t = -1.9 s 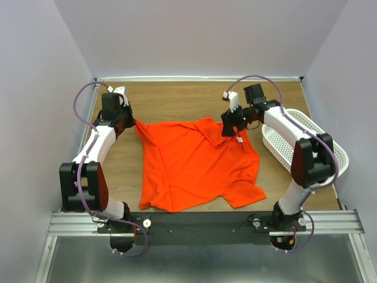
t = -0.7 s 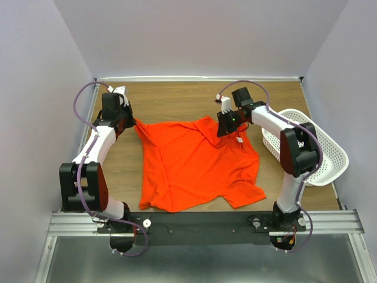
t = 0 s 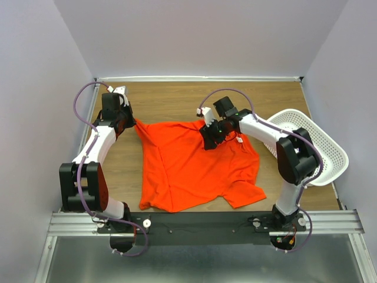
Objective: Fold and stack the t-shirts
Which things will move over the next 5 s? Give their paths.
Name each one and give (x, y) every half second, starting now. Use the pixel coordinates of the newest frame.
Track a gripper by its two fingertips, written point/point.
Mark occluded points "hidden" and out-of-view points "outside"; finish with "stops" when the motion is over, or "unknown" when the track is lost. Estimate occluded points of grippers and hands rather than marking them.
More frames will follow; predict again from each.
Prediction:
orange t-shirt: (198, 164) (198, 164) (198, 164) (198, 164) (198, 164) (198, 164) (198, 164) (198, 164) (198, 164) (198, 163) (186, 128)
robot's left gripper: (134, 120)/(134, 120) (134, 120)/(134, 120) (135, 120)/(135, 120) (135, 120)/(135, 120) (135, 120)/(135, 120) (135, 120)/(135, 120) (135, 120)/(135, 120) (135, 120)/(135, 120) (135, 120)/(135, 120) (135, 120)/(135, 120) (121, 85)/(121, 85)
robot's right gripper: (205, 149)/(210, 143) (204, 151)/(209, 146) (202, 149)/(207, 144) (200, 146)/(205, 142) (195, 143)/(199, 140) (195, 143)/(199, 140) (200, 146)/(204, 142) (200, 151)/(204, 147) (200, 150)/(202, 149) (205, 143)/(205, 143) (232, 76)/(232, 76)

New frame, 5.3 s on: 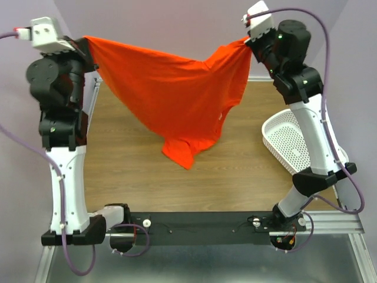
orange t-shirt: (176, 94) (172, 82) (192, 95) (200, 129) (188, 153) (181, 134) (179, 121) (198, 118) (200, 137) (191, 162) (186, 154)
robot's left gripper: (84, 38)/(84, 38) (48, 44)/(48, 44) (49, 56)/(49, 56) (102, 72)/(102, 72) (134, 102)/(134, 102) (125, 98)/(125, 98) (118, 81)/(118, 81) (72, 75)/(72, 75) (104, 81)/(104, 81) (127, 107)/(127, 107) (125, 104)/(125, 104)
robot's right gripper: (258, 36)/(258, 36) (311, 4)/(311, 4) outside (289, 31)/(289, 31) (233, 93)/(233, 93) (224, 80)/(224, 80) (234, 51)/(234, 51) outside (267, 29)/(267, 29) (213, 104)/(213, 104) (213, 94)/(213, 94)

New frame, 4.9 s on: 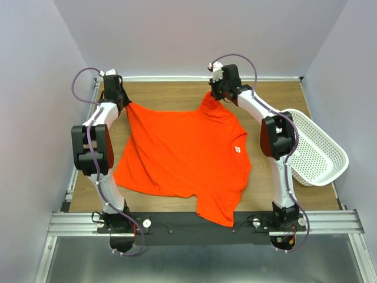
orange t-shirt: (187, 154) (185, 151) (184, 148) (183, 147) (183, 146) (183, 146) (183, 146) (183, 148) (182, 151) stops
robot's left gripper: (124, 101)/(124, 101) (123, 99)/(123, 99) (126, 97)/(126, 97) (128, 100)/(128, 100) (128, 97)/(128, 97) (128, 96)/(128, 96) (128, 101)/(128, 101) (125, 102)/(125, 102) (124, 107)/(124, 107) (121, 109)/(121, 109) (121, 114)/(121, 114)
robot's right gripper: (211, 95)/(211, 95) (219, 83)/(219, 83) (225, 90)/(225, 90) (230, 84)/(230, 84) (227, 85)/(227, 85) (223, 91)/(223, 91) (224, 91)/(224, 91) (227, 100)/(227, 100) (229, 110)/(229, 110) (231, 113)/(231, 113) (232, 117)/(232, 117)

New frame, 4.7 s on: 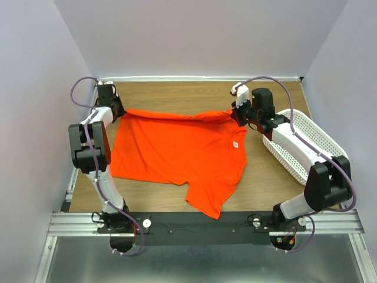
robot's left gripper: (121, 113)/(121, 113) (121, 114)/(121, 114) (120, 115)/(120, 115) (108, 117)/(118, 113) (97, 114)/(109, 109) (100, 118)/(112, 113) (102, 118)/(114, 113) (103, 117)/(115, 113) (103, 117)/(116, 113) (105, 117)/(117, 113) (120, 126)/(129, 122)
robot's right gripper: (232, 115)/(232, 115) (232, 117)/(232, 117) (231, 118)/(231, 118) (231, 119)/(231, 119) (230, 123)/(230, 123) (224, 131)/(224, 131) (227, 138)/(227, 138) (220, 147)/(220, 147) (220, 148)/(220, 148) (224, 153)/(234, 136) (236, 123)/(244, 121)

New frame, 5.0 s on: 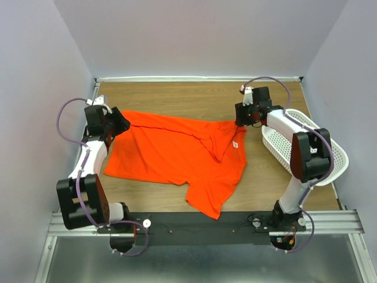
robot's left gripper: (120, 126)/(129, 122) (123, 118)/(129, 115) (122, 115)/(127, 112) (123, 119)/(127, 117) (120, 120)/(125, 117) (117, 119)/(123, 115) (104, 103)/(114, 98) (101, 114)/(115, 110) stops
robot's right gripper: (236, 123)/(244, 121) (233, 124)/(240, 123) (234, 124)/(239, 123) (236, 124)/(237, 124) (241, 122)/(241, 122) (237, 116)/(248, 113) (205, 129)/(209, 125) (204, 131)/(209, 128) (206, 133)/(209, 131) (206, 133)/(207, 133) (195, 142)/(196, 141)

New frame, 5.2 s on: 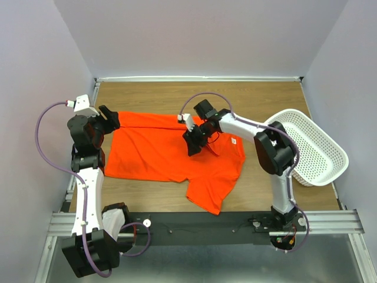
robot's left gripper: (103, 116)/(117, 112) (103, 116)/(117, 112) (104, 116)/(117, 112) (104, 116)/(117, 112) (104, 116)/(117, 112) (113, 124)/(124, 119) (121, 150)/(130, 142) (118, 171)/(125, 161) (107, 173)/(112, 165) (109, 173)/(110, 171) (111, 165)/(111, 165)
robot's right gripper: (189, 155)/(193, 149) (199, 143)/(202, 137) (194, 144)/(198, 138) (195, 144)/(196, 143) (191, 148)/(194, 143) (191, 150)/(193, 144) (220, 190)/(213, 173) (217, 189)/(212, 176) (217, 187)/(212, 173) (216, 184)/(212, 171) (219, 192)/(212, 180)

